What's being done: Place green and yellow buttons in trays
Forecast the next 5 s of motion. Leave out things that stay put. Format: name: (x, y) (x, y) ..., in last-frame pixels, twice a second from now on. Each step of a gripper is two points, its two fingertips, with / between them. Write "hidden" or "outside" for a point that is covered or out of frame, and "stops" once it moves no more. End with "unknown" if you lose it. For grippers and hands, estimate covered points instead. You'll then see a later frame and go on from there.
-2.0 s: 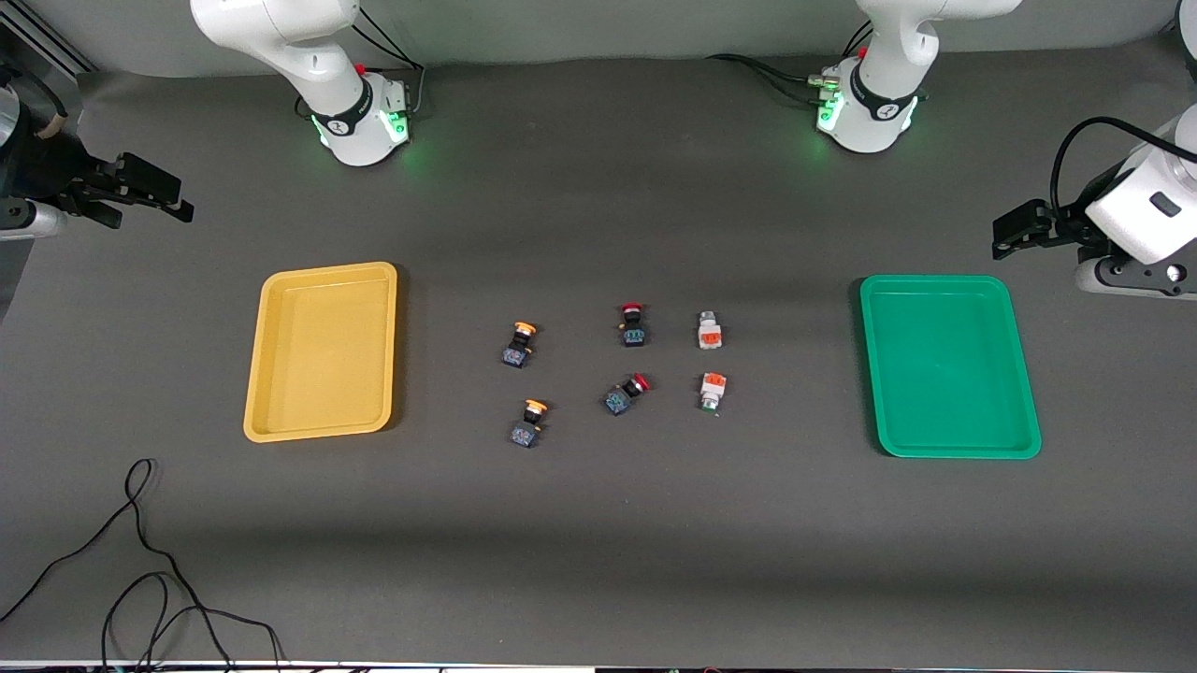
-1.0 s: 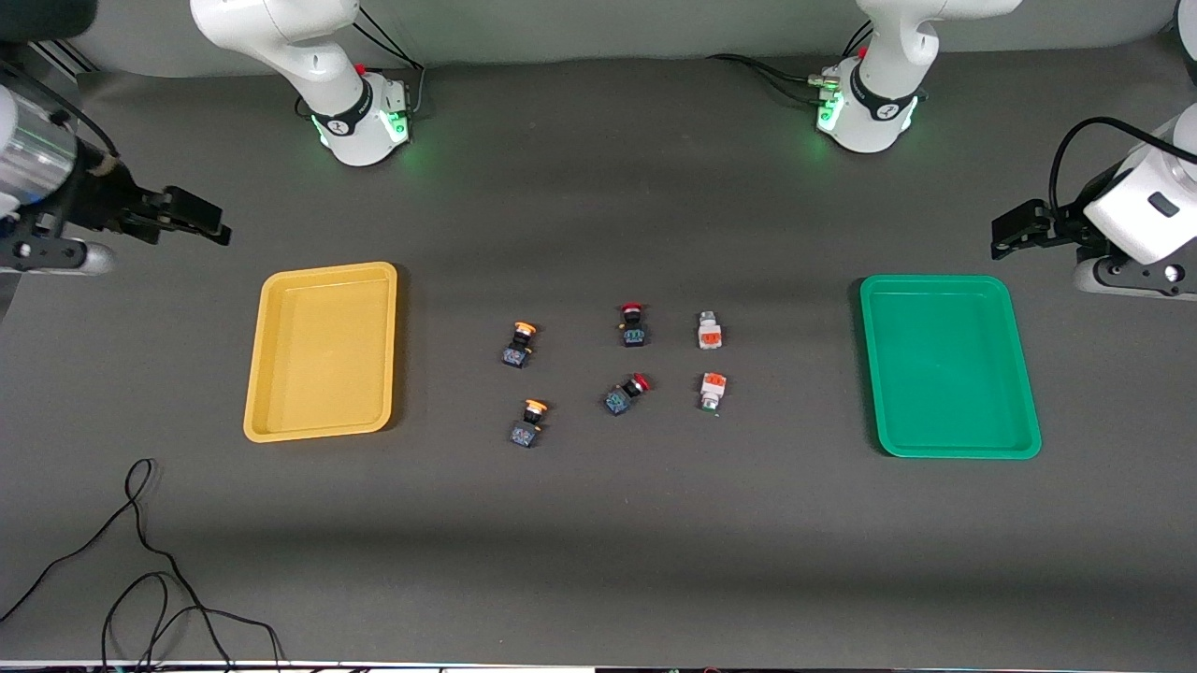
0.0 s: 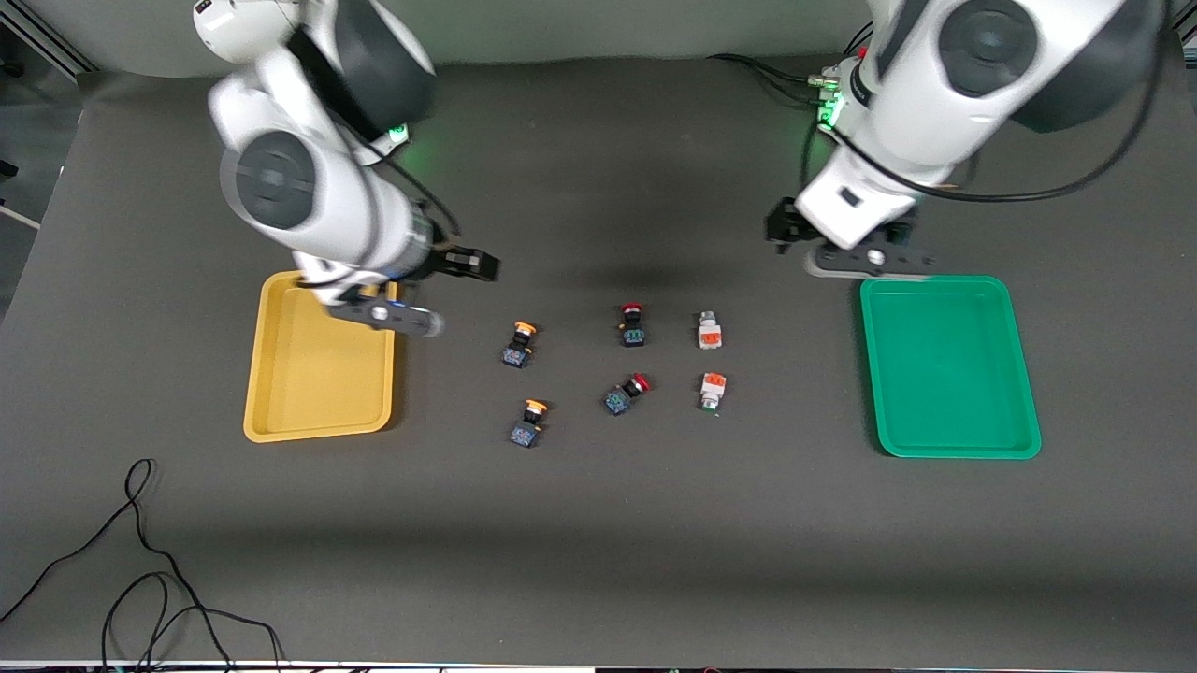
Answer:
yellow-capped black button: (520, 344) (520, 344) (520, 344) (518, 343) (506, 339) (354, 302) (270, 289) (272, 301) (284, 310) (296, 320) (296, 320)
white and orange button: (709, 331) (709, 331) (709, 331) hidden hidden hidden hidden (910, 345) (910, 357) (909, 368) (909, 368)
robot's left gripper: (785, 248)/(854, 251) (725, 275)/(789, 273) (703, 321)/(757, 319) (688, 329)/(737, 328) (685, 336)/(730, 334) (694, 341)/(715, 339) (798, 340)/(822, 336) (916, 360)/(939, 359) (899, 370)/(944, 370) (876, 373)/(936, 376) (721, 381)/(774, 389)
robot's right gripper: (420, 261)/(482, 273) (456, 310)/(505, 329) (491, 333)/(535, 351) (505, 345)/(535, 359) (497, 345)/(517, 355) (344, 289)/(367, 300) (250, 293)/(272, 300) (267, 309)/(288, 314) (262, 320)/(300, 329) (324, 359)/(372, 374) (452, 405)/(495, 431)

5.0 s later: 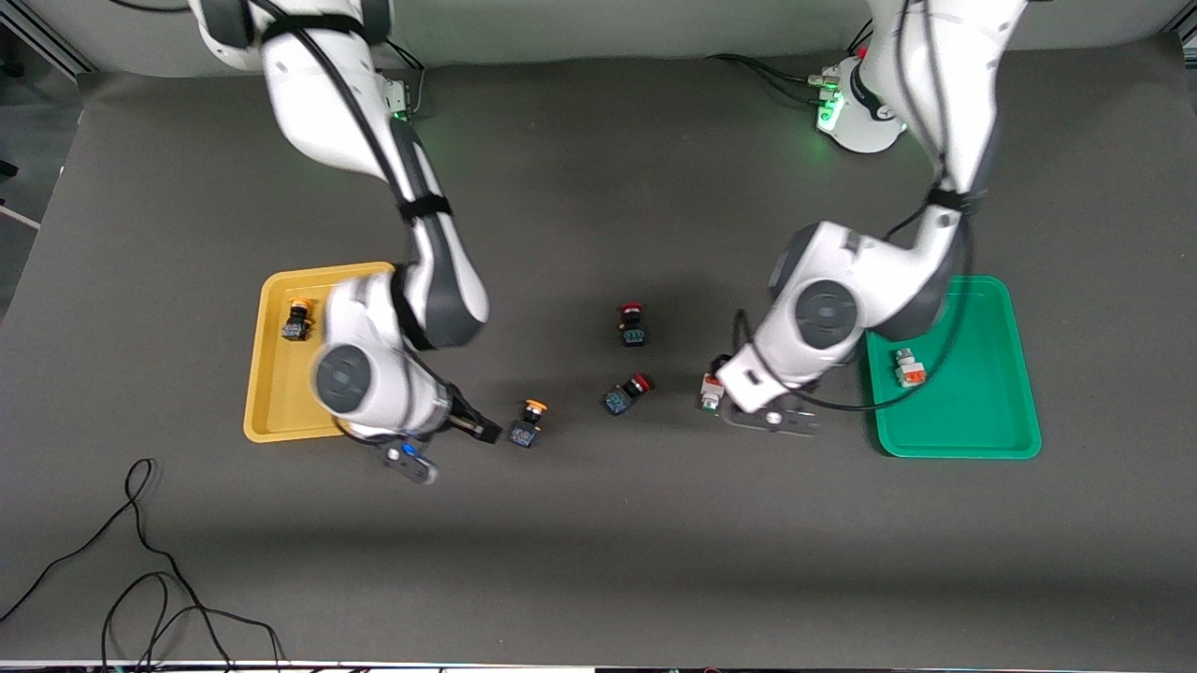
yellow-capped black button: (529, 423) (529, 423) (528, 423) (483, 428) (325, 354) (306, 330) (342, 346) stops
white and orange button: (713, 393) hidden hidden hidden (976, 376) stops
robot's left gripper: (724, 381)/(778, 389) (693, 390)/(742, 397) (694, 390)/(716, 392) (762, 389)/(786, 389) (966, 374)/(991, 375) (961, 376)/(983, 378) (997, 364)/(1056, 371) (1080, 287)/(1160, 296) (1008, 251)/(1090, 259) (1001, 240)/(1083, 249) (995, 239)/(1075, 248)
robot's right gripper: (449, 404)/(492, 430) (494, 419)/(532, 447) (513, 415)/(541, 435) (476, 428)/(493, 440) (319, 346)/(340, 357) (302, 325)/(322, 332) (335, 342)/(354, 348) (281, 338)/(327, 354) (151, 312)/(203, 325) (143, 298)/(200, 306) (139, 265)/(201, 268)

